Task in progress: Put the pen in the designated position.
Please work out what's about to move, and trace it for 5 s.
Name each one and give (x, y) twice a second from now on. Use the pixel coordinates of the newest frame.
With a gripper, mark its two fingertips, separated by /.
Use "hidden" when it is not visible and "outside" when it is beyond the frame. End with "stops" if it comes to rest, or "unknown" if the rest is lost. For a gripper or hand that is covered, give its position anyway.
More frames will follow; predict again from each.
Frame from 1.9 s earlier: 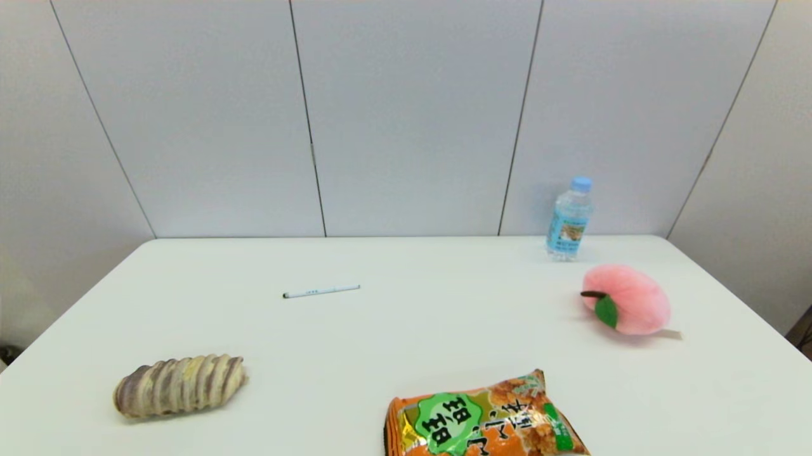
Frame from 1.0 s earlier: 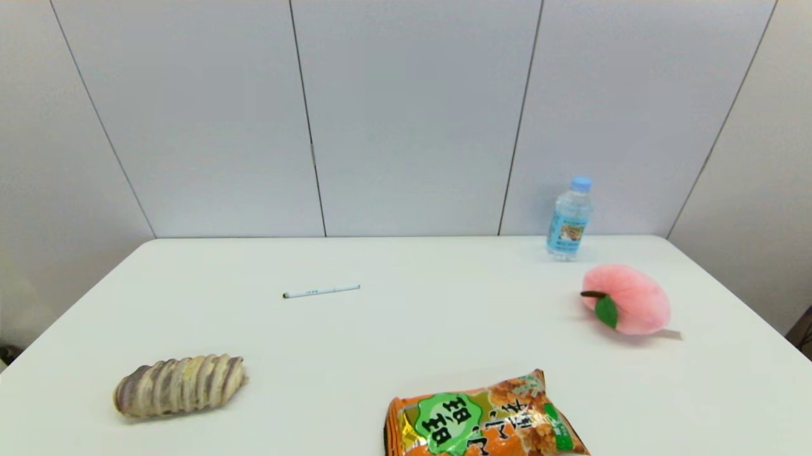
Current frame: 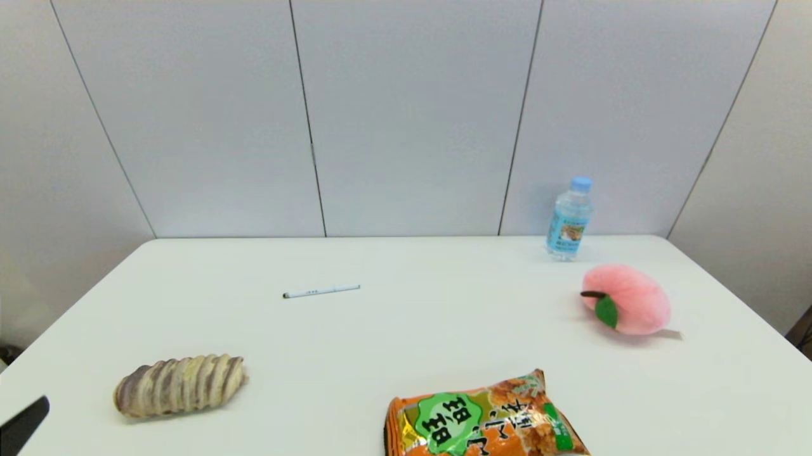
robot's left gripper: outside/(47, 405) (111, 238)/(179, 265) (243, 227)/(269, 266) (290, 238)/(300, 280) (314, 260)/(322, 300) (323, 268)/(331, 306) (324, 272)/(332, 310) (324, 273)/(332, 311) (325, 280)/(330, 301) (328, 288)/(328, 290) (329, 281)/(329, 282)

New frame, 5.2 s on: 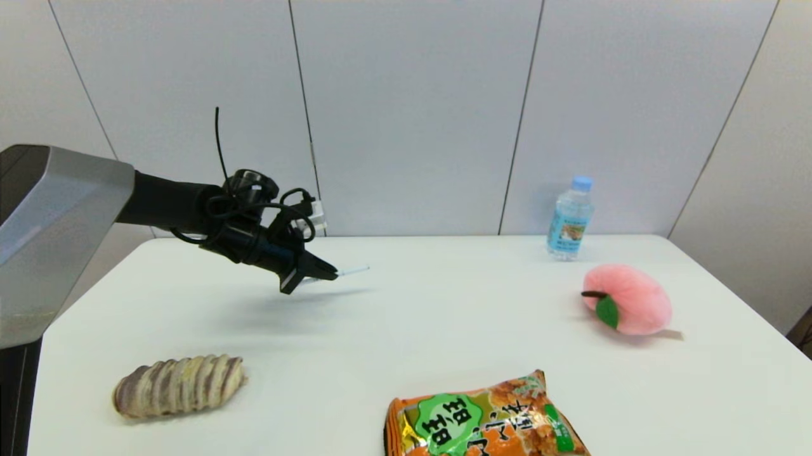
white pen: (331, 275) (426, 300) (475, 330) (469, 345) (467, 346) stops
robot's left gripper: (340, 274)/(340, 276) (431, 300)/(431, 302) (487, 332)/(487, 334) (480, 346)/(481, 348) (478, 345)/(479, 347) (479, 344)/(479, 346) (478, 345)/(479, 347) (476, 350)/(477, 352) (474, 341)/(481, 361) (465, 312)/(480, 352) (362, 180)/(389, 222)

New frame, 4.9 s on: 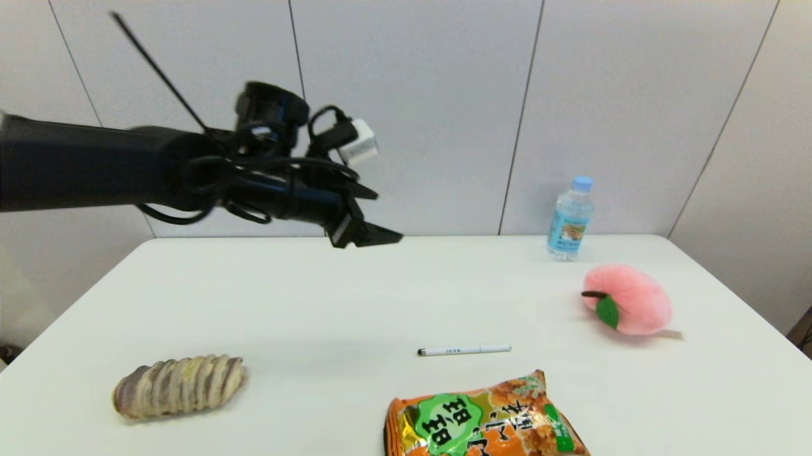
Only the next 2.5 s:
robot's left gripper: (383, 197)/(407, 239) (123, 171)/(183, 224) outside/(83, 435) outside outside outside

